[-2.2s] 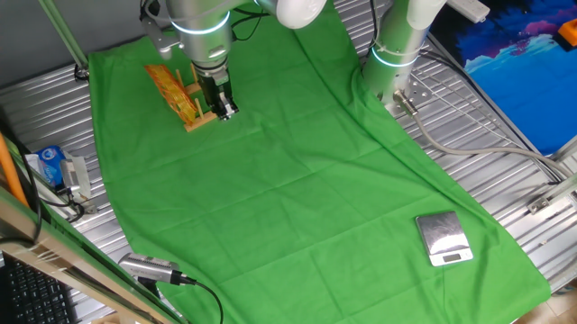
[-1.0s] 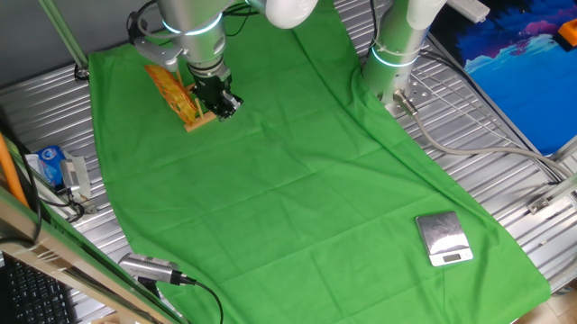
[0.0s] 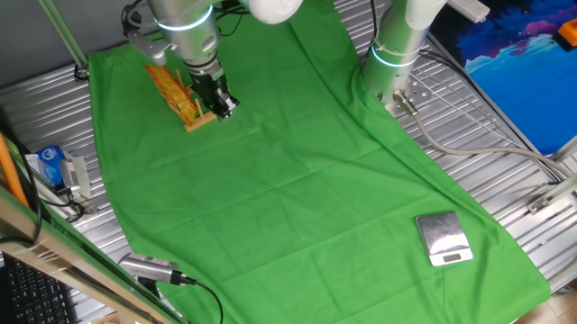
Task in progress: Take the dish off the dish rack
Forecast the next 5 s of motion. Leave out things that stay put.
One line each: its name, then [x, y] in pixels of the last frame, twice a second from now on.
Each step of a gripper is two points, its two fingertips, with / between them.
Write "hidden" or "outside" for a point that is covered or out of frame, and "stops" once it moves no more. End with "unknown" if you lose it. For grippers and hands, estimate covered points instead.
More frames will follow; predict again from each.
gripper: [223, 120]/[223, 120] [223, 119]/[223, 119] [223, 120]/[223, 120] [223, 119]/[223, 119] [205, 108]/[205, 108] [176, 99]/[176, 99] stops

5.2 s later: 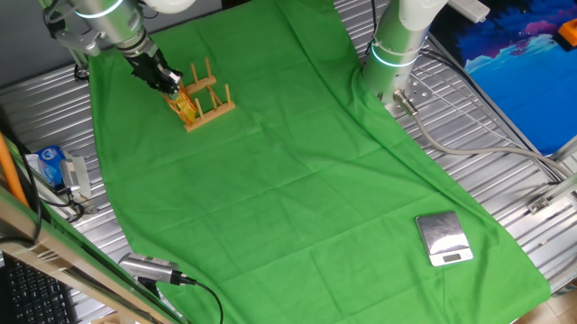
gripper: [175, 97]/[175, 97] [174, 98]/[174, 97] [177, 96]/[170, 95] [177, 85]/[163, 85] [171, 78]/[157, 81] [172, 76]/[152, 82] [169, 75]/[141, 84] [170, 77]/[143, 87] [176, 78]/[149, 88] [179, 78]/[152, 90] [179, 80]/[153, 90]

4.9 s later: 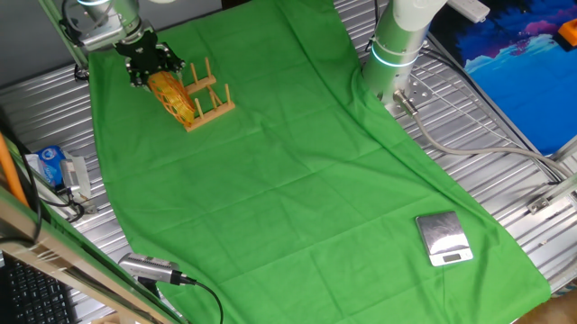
gripper: [179, 80]/[152, 91] [176, 83]/[158, 90] [174, 84]/[160, 89] [174, 84]/[160, 89] [174, 82]/[160, 88] [173, 81]/[160, 86] [173, 79]/[159, 84] stops

